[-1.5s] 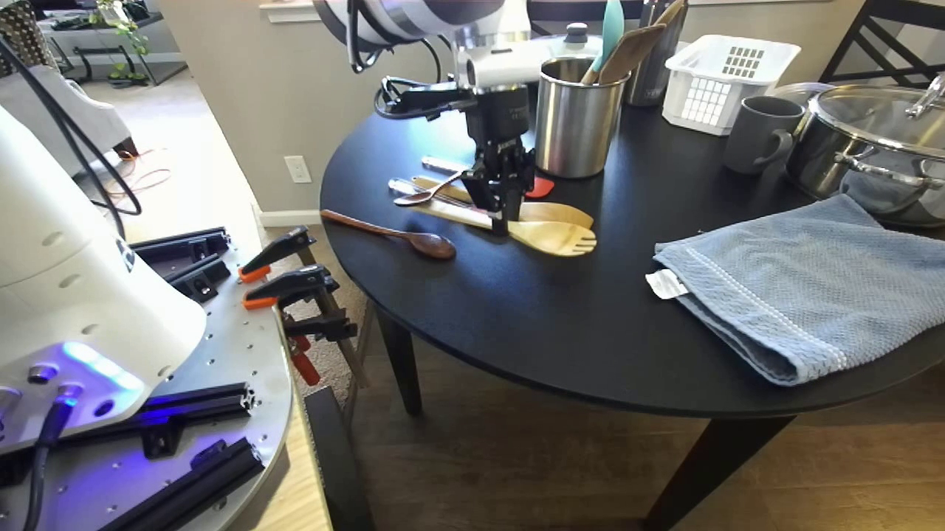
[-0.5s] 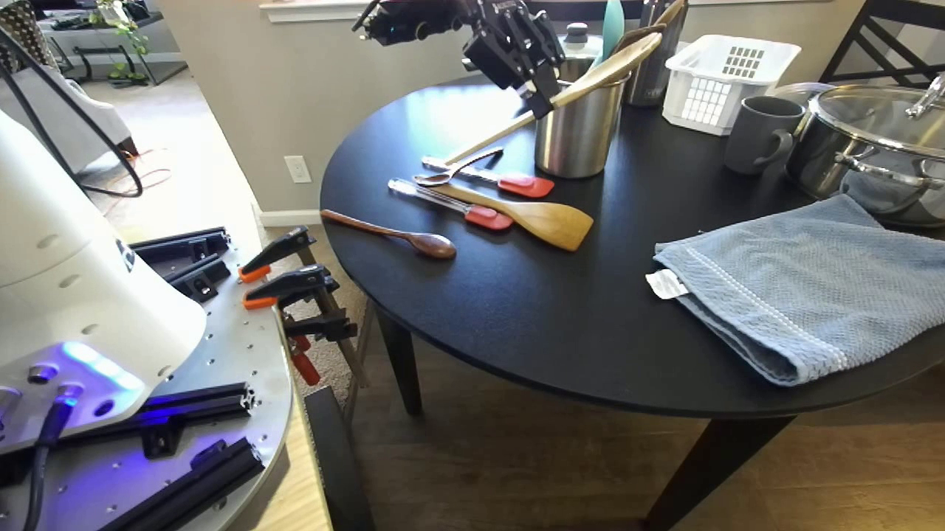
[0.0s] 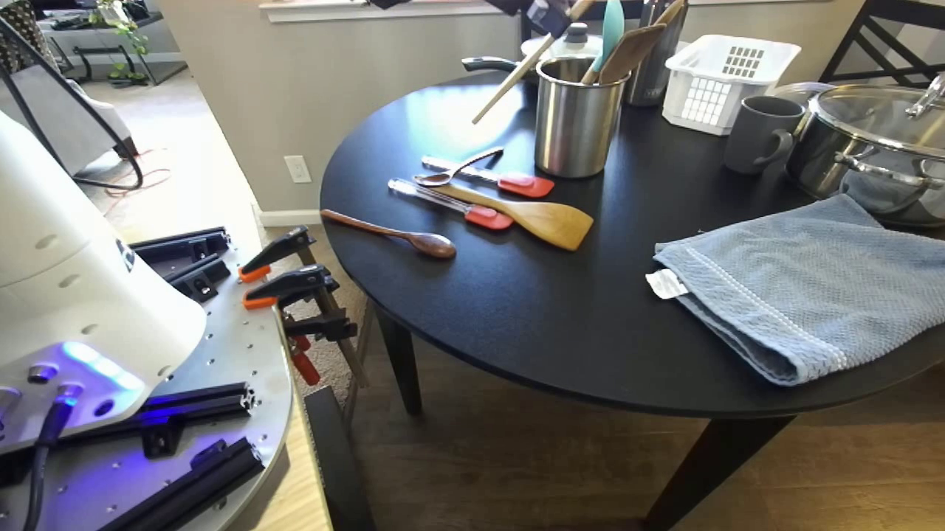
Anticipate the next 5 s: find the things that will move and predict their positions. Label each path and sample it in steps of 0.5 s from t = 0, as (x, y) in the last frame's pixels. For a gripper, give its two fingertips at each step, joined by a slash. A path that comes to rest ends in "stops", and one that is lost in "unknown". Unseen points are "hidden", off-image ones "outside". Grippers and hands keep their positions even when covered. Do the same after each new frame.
light wooden fork: (548, 40) (565, 34) (582, 29) (599, 25) (611, 50) (619, 66) stops
gripper: (569, 24)/(580, 15) outside outside outside outside outside (517, 59)/(528, 29) (460, 159)/(487, 131) (452, 202)/(485, 178) (465, 213)/(498, 189) (472, 220)/(491, 207)

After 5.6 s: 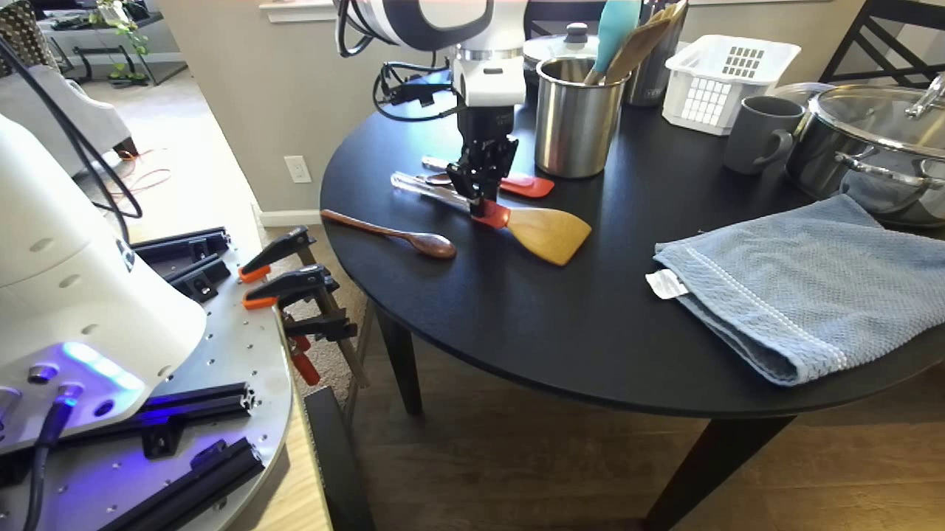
wide wooden turner: (518, 221) (534, 182) (551, 157) (591, 114) (602, 52) (559, 23) (524, 7) hidden (598, 17) (603, 32) (612, 48)
red spatula with clear handle: (455, 201) (468, 170) (481, 154) (519, 135) (549, 91) (536, 53) (522, 20) (556, 10) (591, 23) (596, 45) (595, 53)
small dark wooden spoon: (468, 170) (474, 148) (482, 142) (487, 150) stops
gripper: (478, 216)/(489, 208) (488, 201)/(498, 193) (500, 161)/(509, 152) (551, 142)/(559, 134) (582, 77)/(590, 68) (565, 32)/(573, 23) outside outside outside outside outside

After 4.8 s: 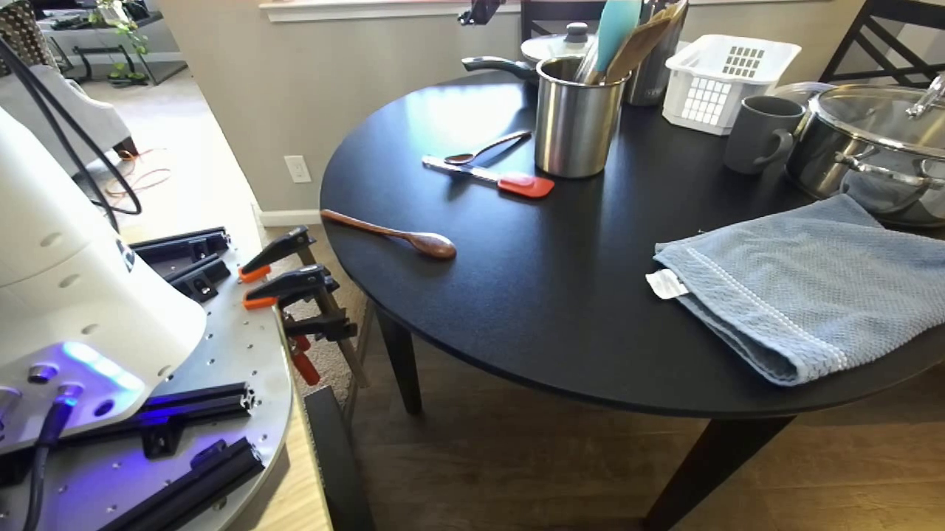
wide wooden turner: (605, 37) (620, 62) stops
gripper: outside outside outside (473, 93)/(488, 62) (443, 180)/(467, 153) (474, 153)/(499, 128) (474, 163)/(499, 139) (482, 180)/(506, 157) (482, 192)/(502, 174) (492, 189)/(501, 181) (489, 200)/(492, 198)

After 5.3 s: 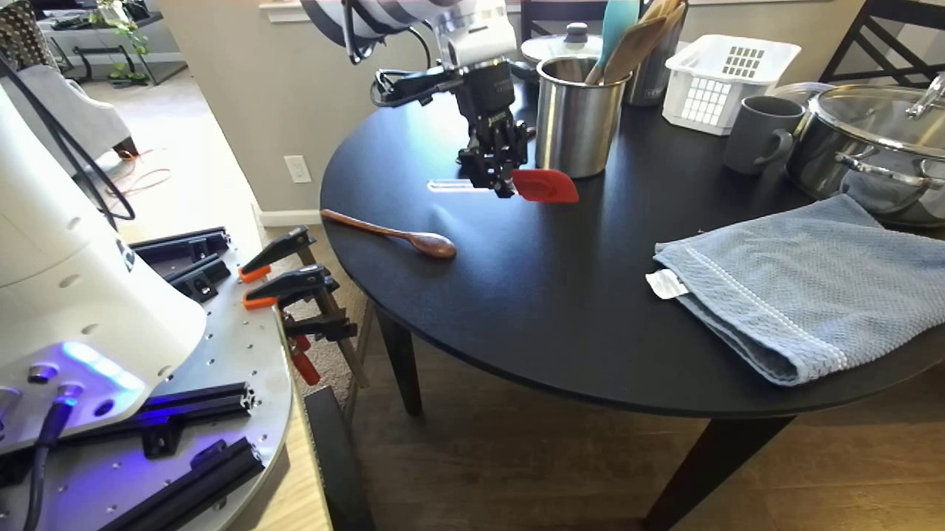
red spatula with clear handle: (509, 186) (527, 120) (509, 27) (540, 19) (571, 12) (592, 20) (608, 30) (592, 56) (576, 82) (571, 89) (571, 89)
gripper: (507, 202)/(510, 199) (527, 140)/(530, 137) (541, 20)/(544, 18) outside outside outside outside outside outside (509, 1)/outside (448, 94)/(473, 70)

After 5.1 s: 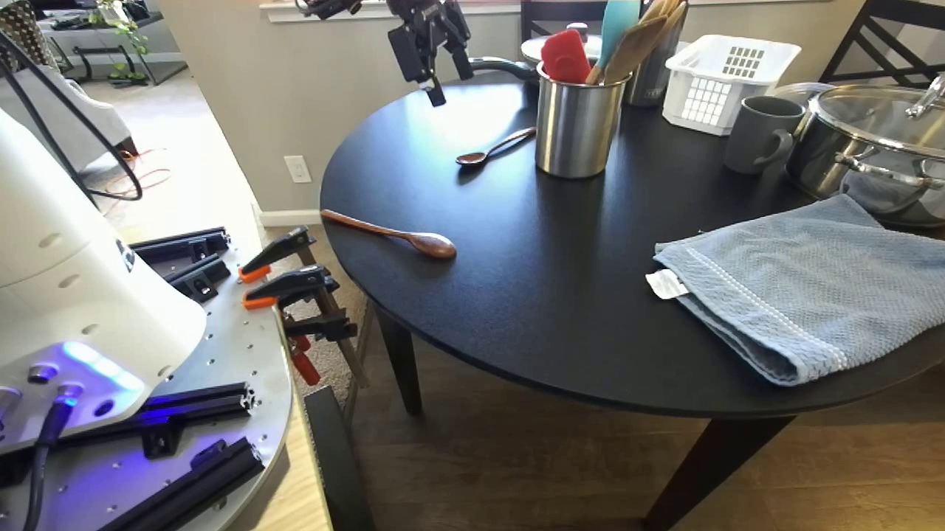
long brown wooden spoon: (397, 235) (397, 235) (397, 235) (397, 235) (397, 234) (398, 231) (393, 223) (387, 215) (393, 210) (405, 206) (416, 203)
gripper: (442, 105)/(468, 80) (400, 161)/(431, 137) (368, 181)/(402, 164) (389, 211)/(422, 189) (409, 252)/(436, 222) (422, 247)/(447, 214) (432, 223)/(451, 187) (408, 212)/(413, 175) (414, 224)/(403, 188) (426, 212)/(412, 191) (441, 201)/(435, 195)

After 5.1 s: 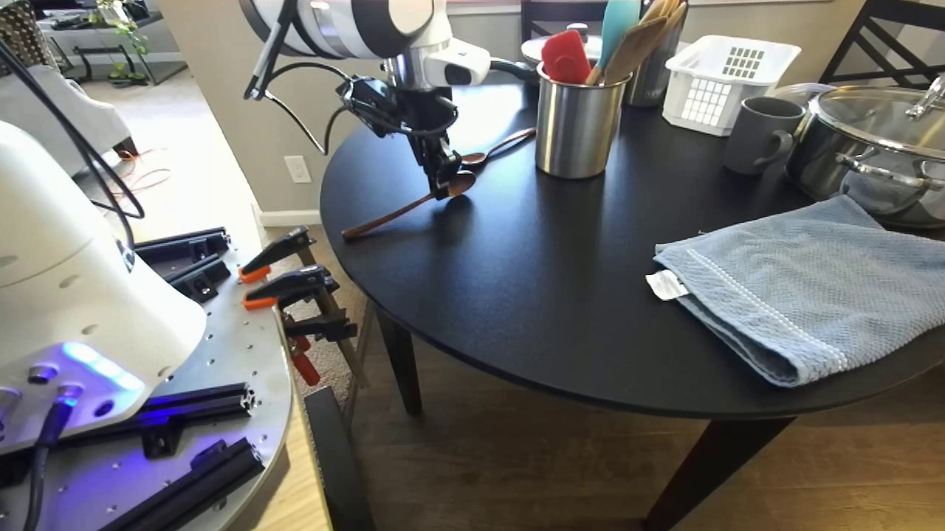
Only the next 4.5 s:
long brown wooden spoon: (418, 202) (434, 173) (481, 86) (507, 57) (532, 29) (553, 11) (558, 35) (563, 59) (565, 75) (564, 77)
gripper: (442, 198)/(437, 193) (457, 172)/(453, 170) (501, 82)/(498, 80) outside outside outside outside outside outside outside

